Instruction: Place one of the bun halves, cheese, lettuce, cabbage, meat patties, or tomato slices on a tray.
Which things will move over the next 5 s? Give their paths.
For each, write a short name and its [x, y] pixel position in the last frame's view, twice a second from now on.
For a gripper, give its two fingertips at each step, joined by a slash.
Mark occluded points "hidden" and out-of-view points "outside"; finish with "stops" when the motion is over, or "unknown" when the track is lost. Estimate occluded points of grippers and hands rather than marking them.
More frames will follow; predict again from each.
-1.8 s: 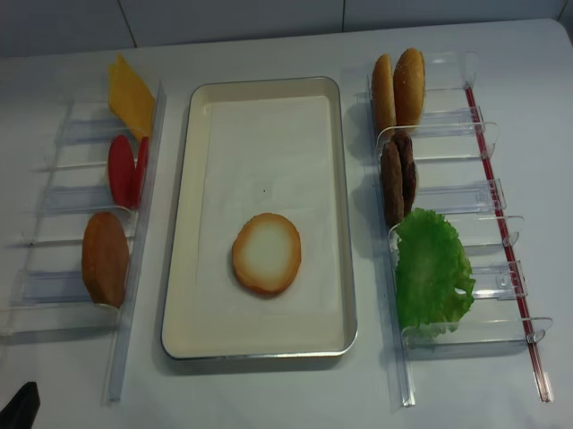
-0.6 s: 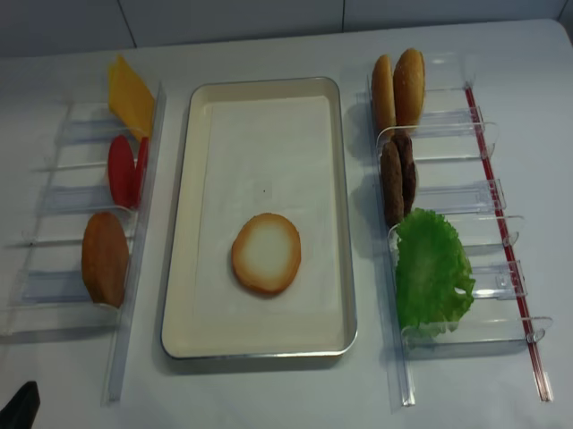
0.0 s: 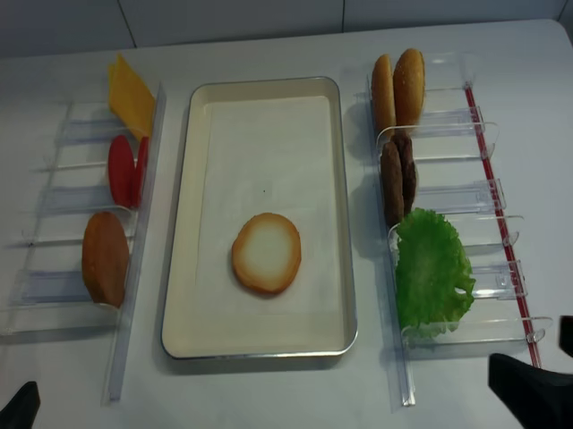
round green lettuce leaf: [430, 272] [430, 272] [430, 272] [430, 272] [430, 272] [427, 270] [423, 250] [419, 230] [410, 216] [359, 222] [264, 231]
right black gripper: [492, 366]/[493, 374] [444, 308]/[448, 317] [427, 288]/[434, 300] [410, 269]/[421, 282] [404, 263]/[418, 278] [414, 264]/[417, 269] [419, 243]/[422, 249] [425, 223]/[427, 228] [421, 209]/[424, 214] [368, 213]/[370, 218] [267, 211]/[269, 217]

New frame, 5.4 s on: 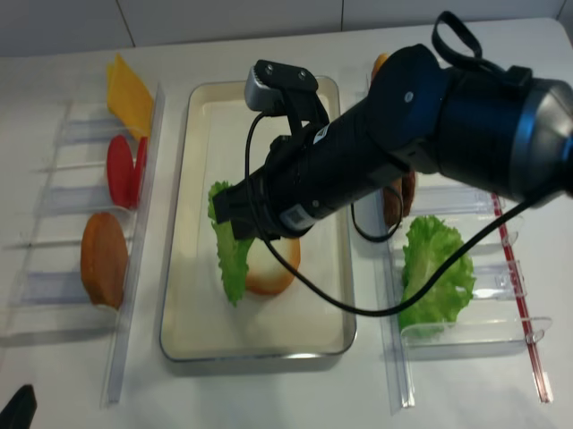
round green lettuce leaf: [233, 242] [238, 245] [248, 246] [258, 248] [266, 252] stops
right black gripper: [216, 206]/[219, 212] [216, 208]/[222, 214] [231, 213]/[236, 218] [245, 219]/[249, 223] [249, 231]/[254, 233] [255, 240]/[273, 251] [316, 199]/[329, 215] [404, 172]/[414, 190] [501, 254]/[508, 270] [544, 365]/[548, 377] [553, 406]/[556, 415]

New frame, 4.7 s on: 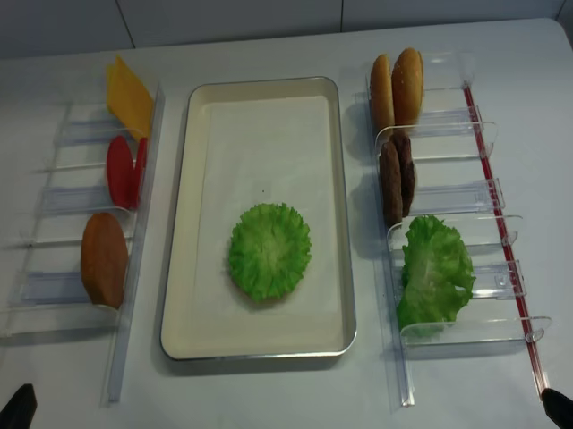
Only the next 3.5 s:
right black gripper: [543, 394]/[547, 405] [561, 415]/[563, 424] [564, 414]/[565, 424] outside outside outside outside outside

